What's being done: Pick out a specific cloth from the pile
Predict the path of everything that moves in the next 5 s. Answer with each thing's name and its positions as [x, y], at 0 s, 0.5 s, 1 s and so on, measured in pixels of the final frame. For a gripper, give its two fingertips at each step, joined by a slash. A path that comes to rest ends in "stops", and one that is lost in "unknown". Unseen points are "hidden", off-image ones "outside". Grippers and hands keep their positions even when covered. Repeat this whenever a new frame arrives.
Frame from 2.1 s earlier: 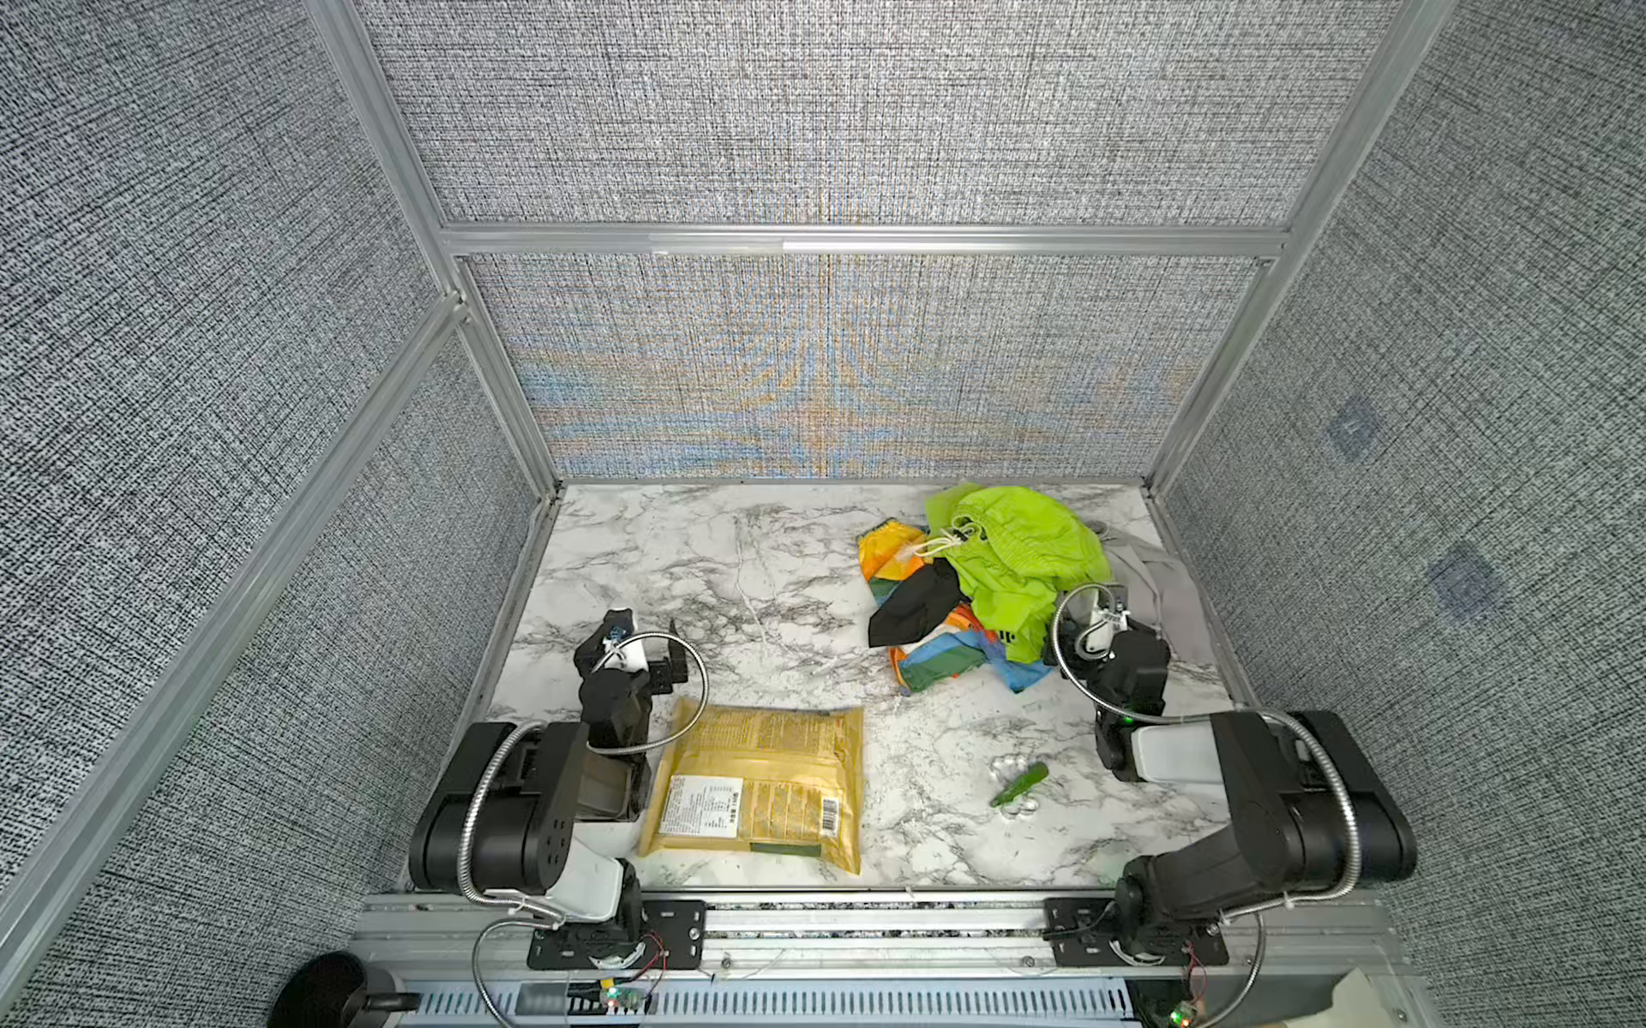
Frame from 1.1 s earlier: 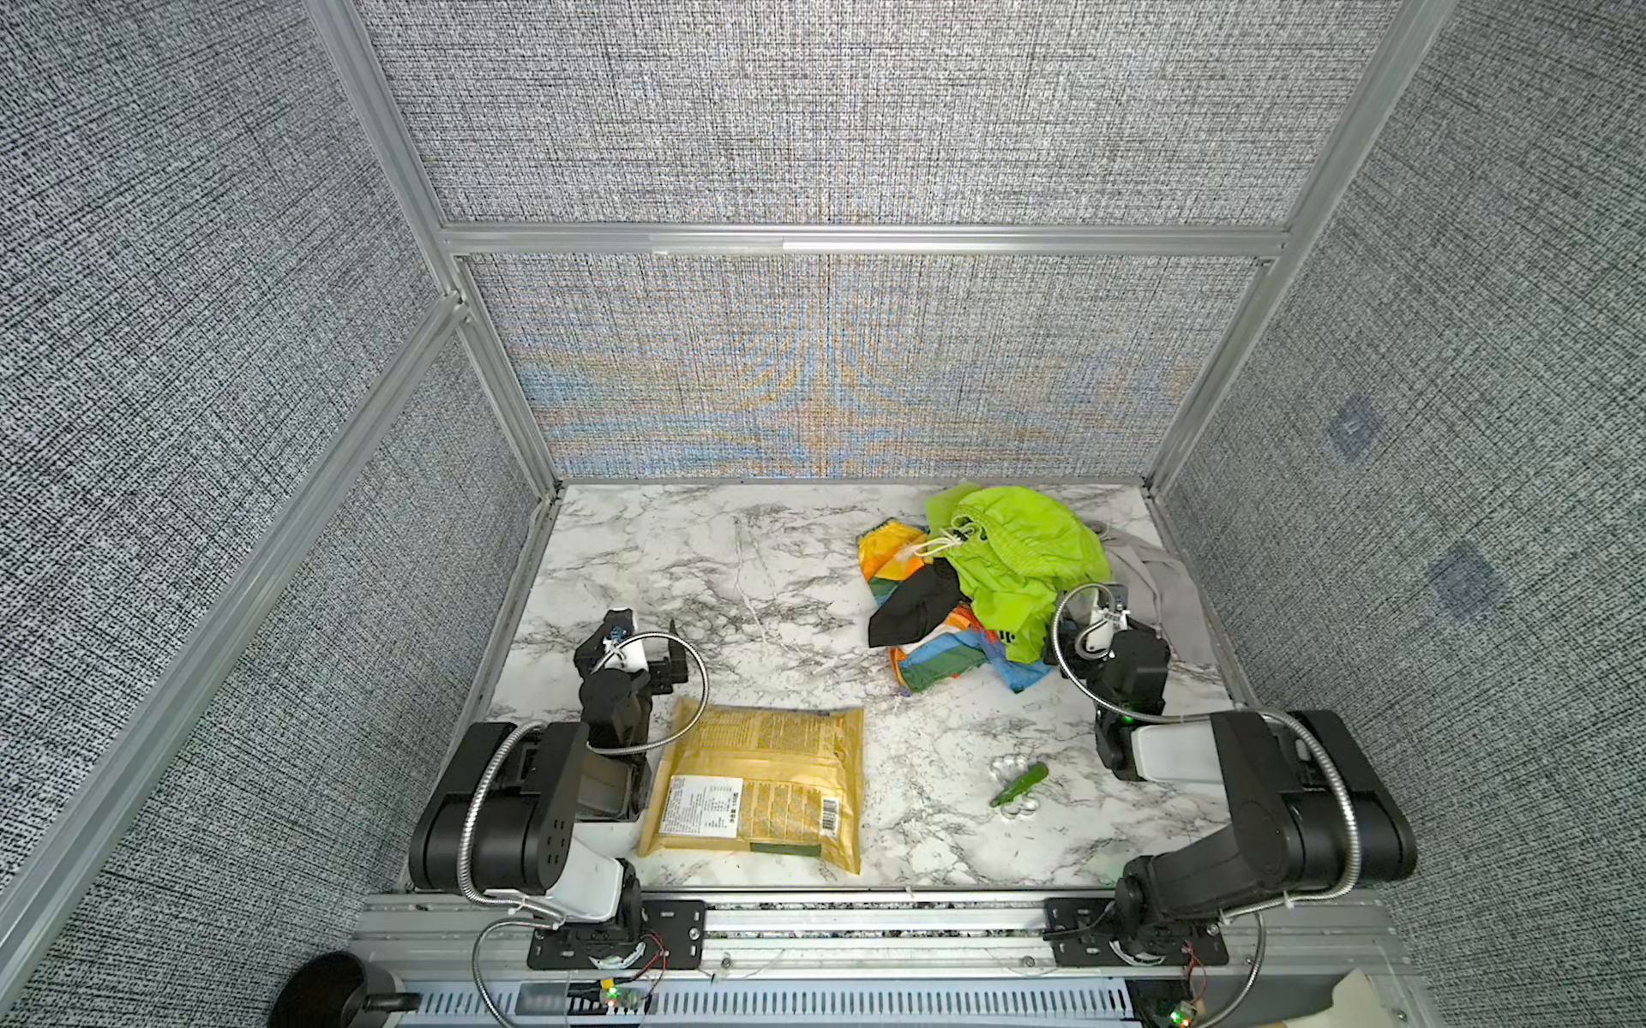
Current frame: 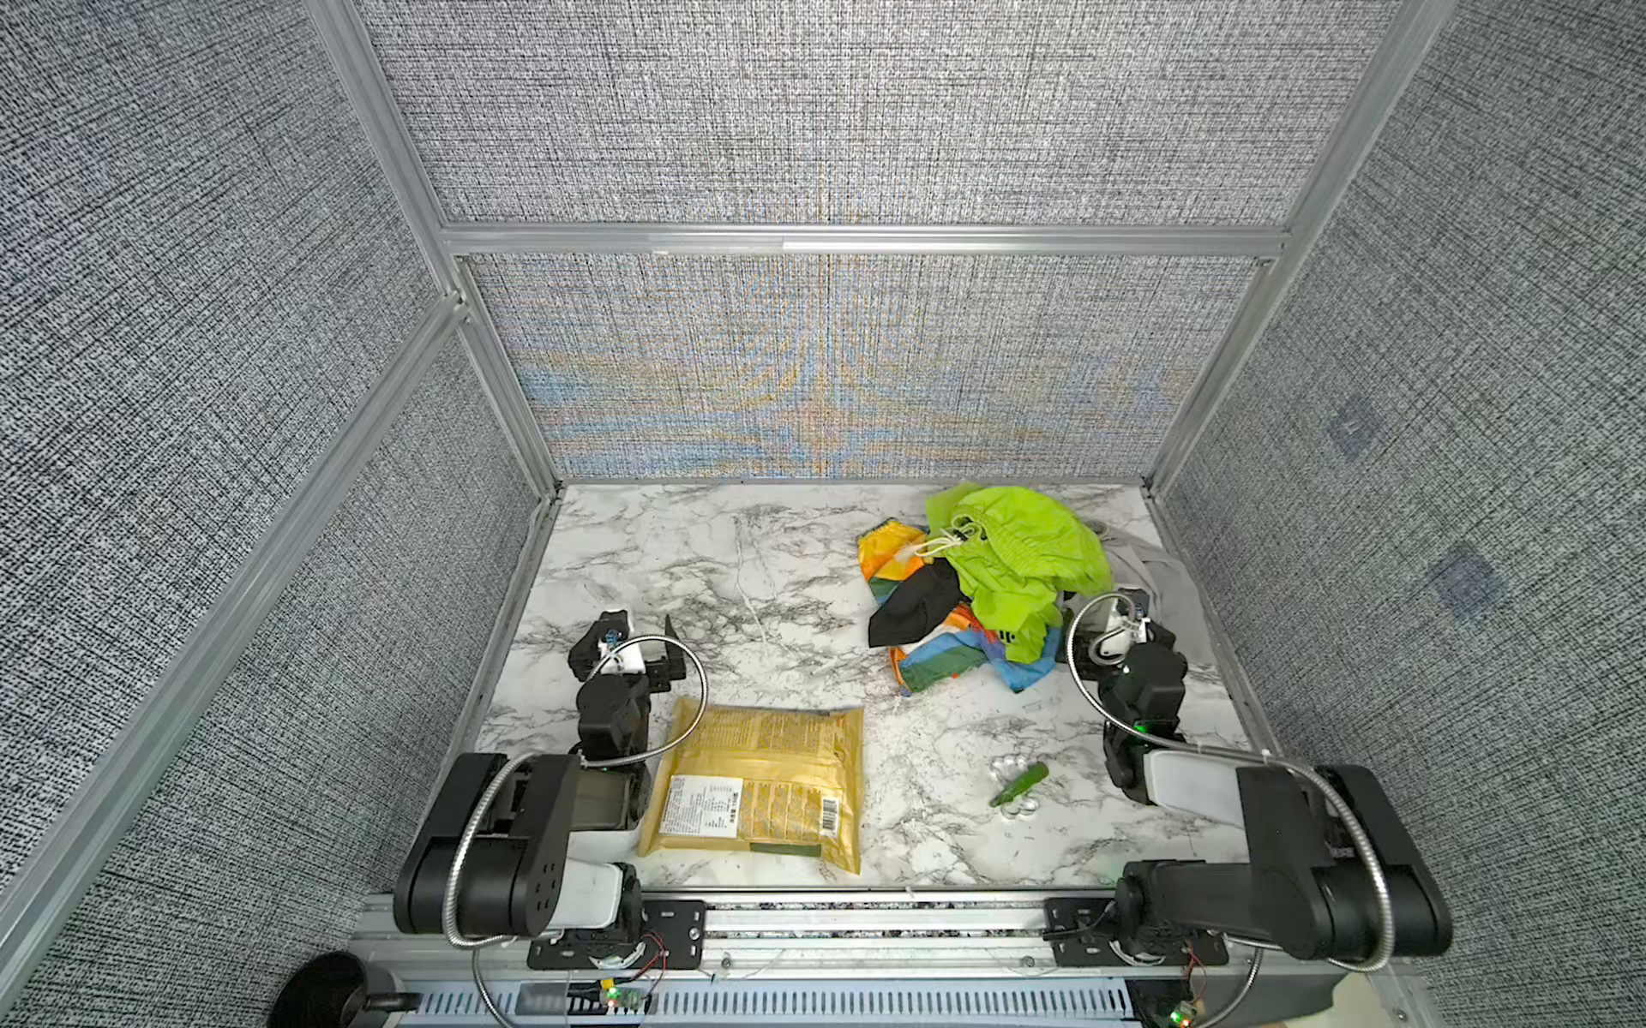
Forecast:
black cloth: [916, 604] [916, 604] [916, 604] [916, 604] [915, 606] [928, 601] [967, 581] [996, 584] stops
left gripper: [607, 612]/[669, 614] [627, 527]/[689, 532] [730, 486]/[787, 493] [751, 528]/[804, 550] [748, 527]/[802, 547] [748, 527]/[802, 547] [748, 527]/[802, 547] [748, 527]/[802, 547] [748, 527]/[802, 547] [751, 528]/[804, 549] [761, 531]/[813, 556]
right gripper: [1062, 599]/[1114, 589] [1067, 599]/[1098, 553] [1034, 596]/[1047, 560] [947, 610]/[952, 575] [908, 614]/[913, 585] [931, 607]/[937, 591] [977, 563]/[985, 553] [996, 576]/[1005, 564] [977, 598]/[986, 577] [956, 607]/[958, 575] [902, 621]/[898, 586]

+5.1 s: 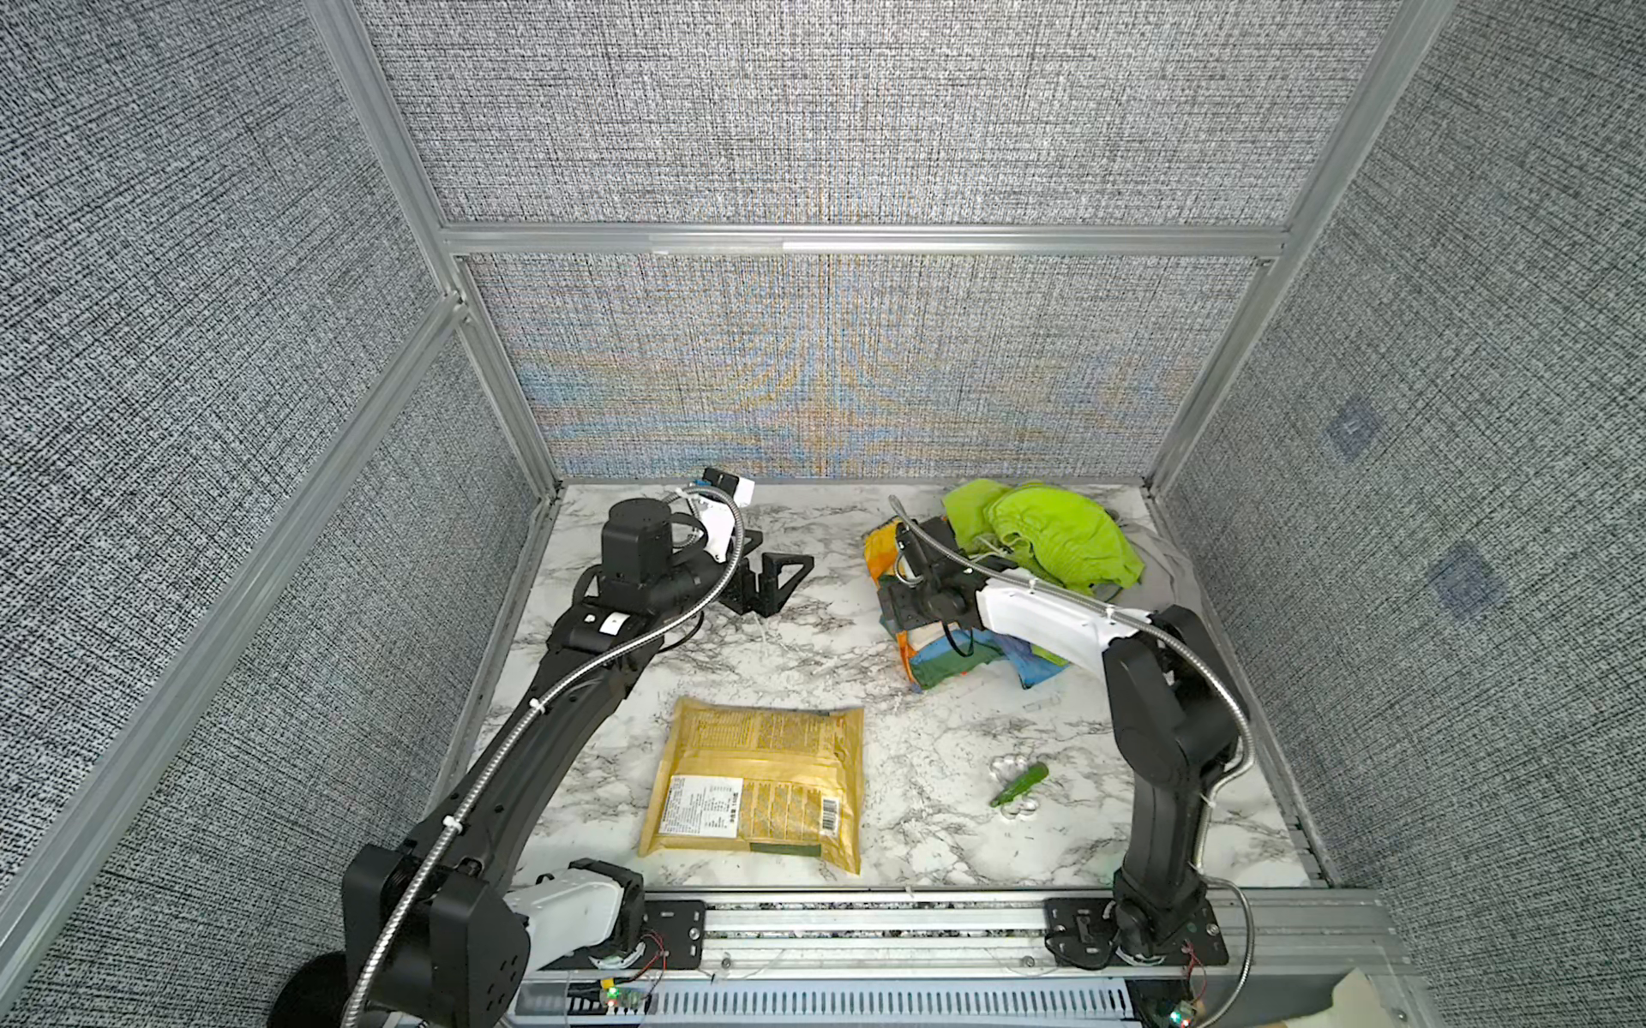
multicolored cloth: [957, 609] [957, 609] [956, 609] [939, 600] [925, 583] [912, 574] [909, 561] [891, 528] [826, 517] [764, 542] [766, 561]
black cloth: [995, 586] [995, 586] [994, 586] hidden hidden hidden [993, 596] [975, 605] [940, 622] [916, 635] [916, 635]
lime green cloth: [1049, 553] [1049, 553] [1048, 553] [1037, 561] [1033, 569] [1026, 574] stops
left gripper: [764, 532]/[815, 558] [764, 532]/[815, 558] [766, 535]/[818, 560] [767, 535]/[819, 561] [769, 537]/[820, 563] [769, 537]/[820, 563] [763, 535]/[816, 562] [729, 522]/[785, 545] [684, 511]/[747, 529] [661, 506]/[730, 524] [662, 506]/[729, 522]
right gripper: [887, 625]/[882, 589] [898, 640]/[888, 615] [907, 638]/[900, 622] [909, 602]/[904, 587] [924, 567]/[921, 552] [932, 552]/[931, 535] [934, 512]/[933, 496] [899, 446]/[898, 434] [822, 419]/[822, 409] [759, 434]/[759, 424] [751, 493]/[752, 482]

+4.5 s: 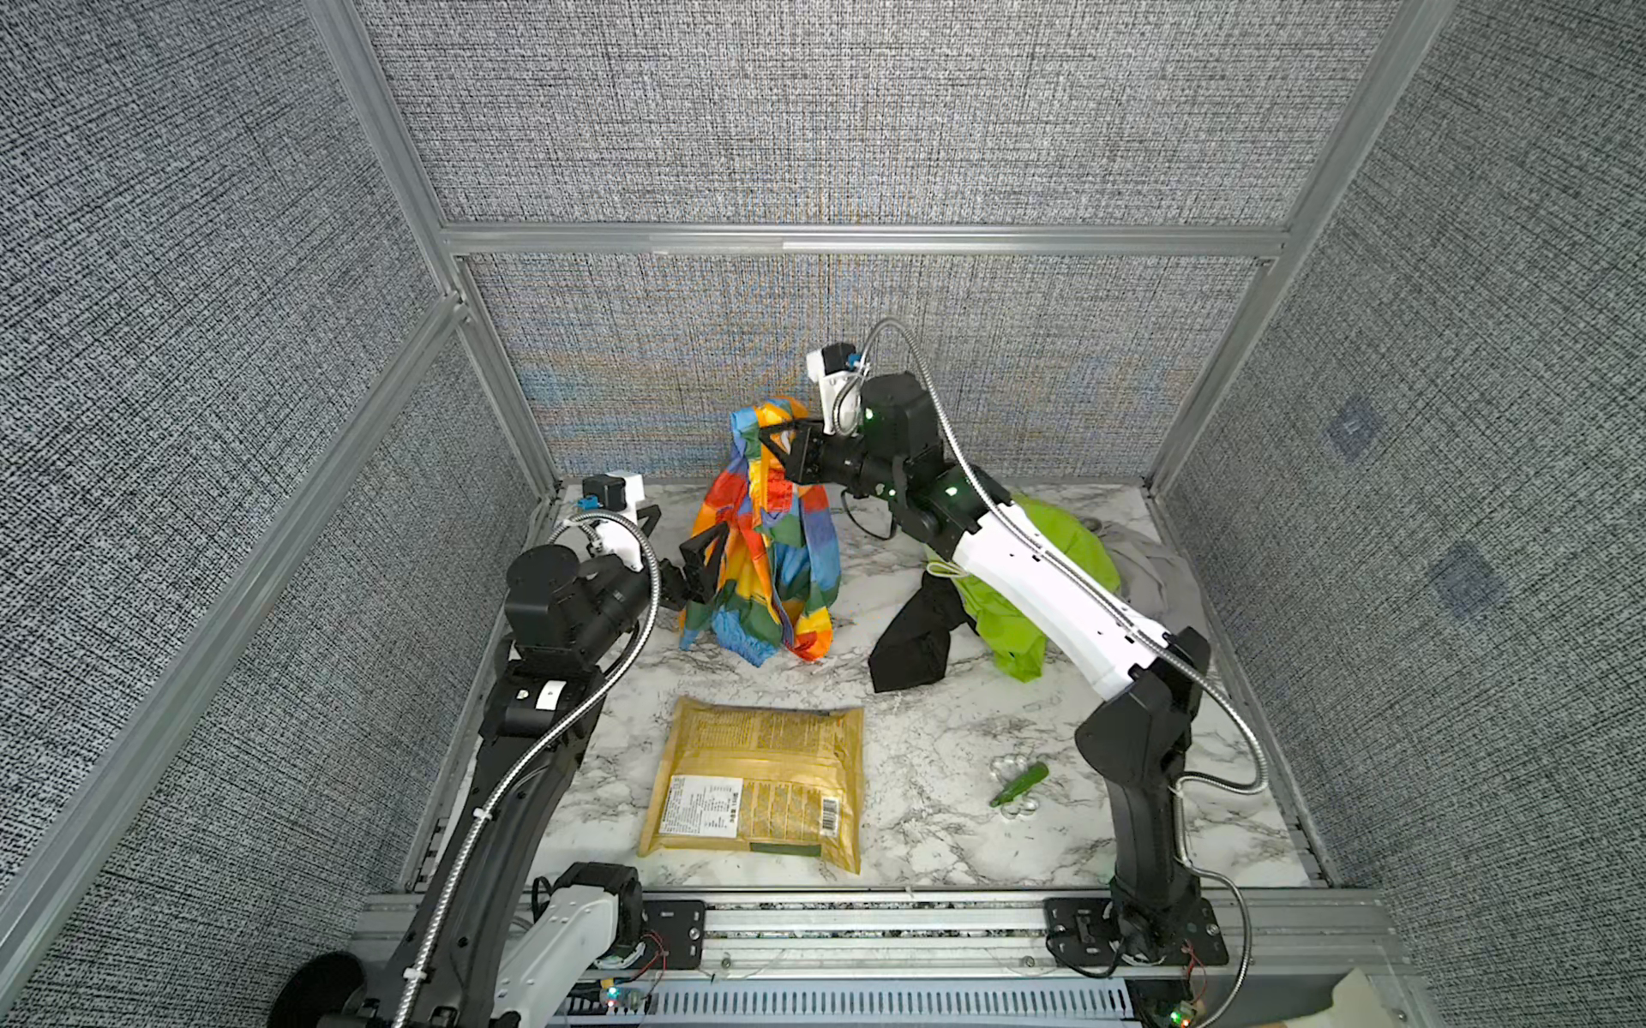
multicolored cloth: [764, 542] [766, 561] [768, 580] stops
right gripper: [759, 434]/[759, 424] [751, 494]/[752, 482] [744, 553]/[746, 541] [738, 598]/[741, 582] [769, 598]/[772, 570] [832, 607]/[834, 574] [849, 608]/[850, 583] [818, 569]/[818, 551] [775, 562]/[775, 546] [761, 575]/[761, 554] [769, 567]/[769, 537]

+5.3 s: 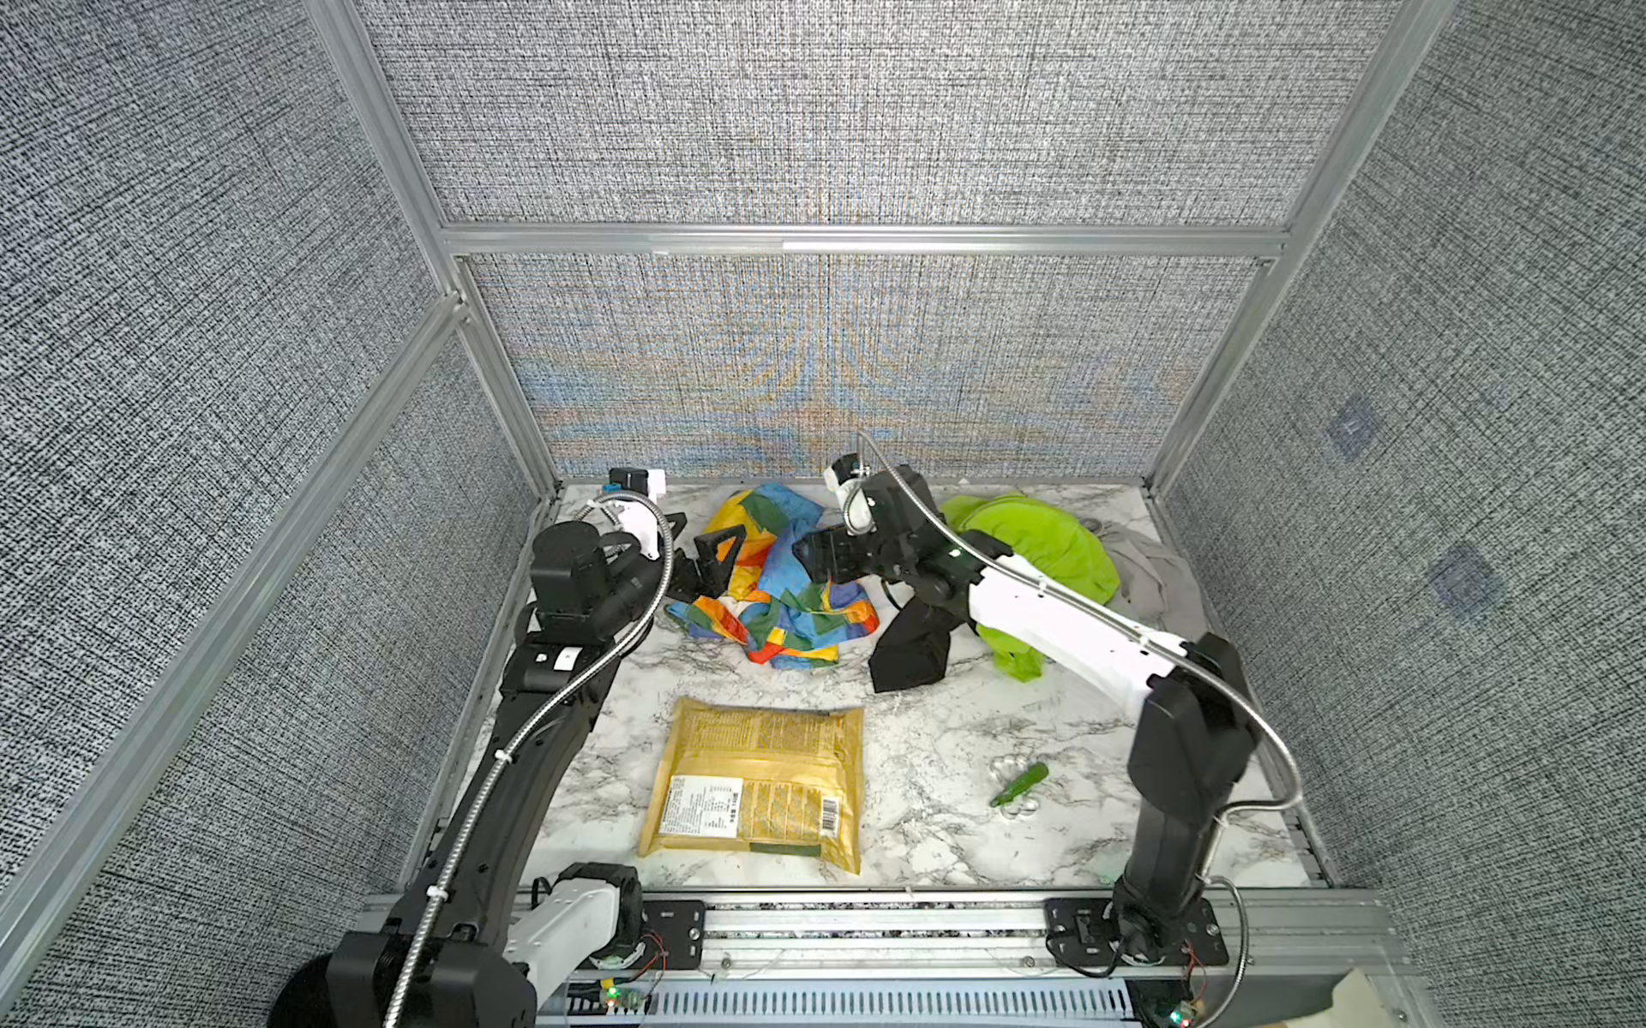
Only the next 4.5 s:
left gripper: [687, 511]/[746, 524] [682, 511]/[741, 524] [648, 540]/[710, 550] [611, 619]/[675, 626] [595, 646]/[662, 644] [602, 624]/[671, 624] [609, 618]/[674, 621] stops
right gripper: [797, 563]/[795, 540] [903, 594]/[890, 560] [980, 642]/[967, 601] [1014, 658]/[1017, 615] [1030, 663]/[1038, 619] [1047, 657]/[1063, 611] [1051, 646]/[1079, 604] [1059, 621]/[1101, 596] [1062, 606]/[1107, 592] [1057, 601]/[1101, 589]

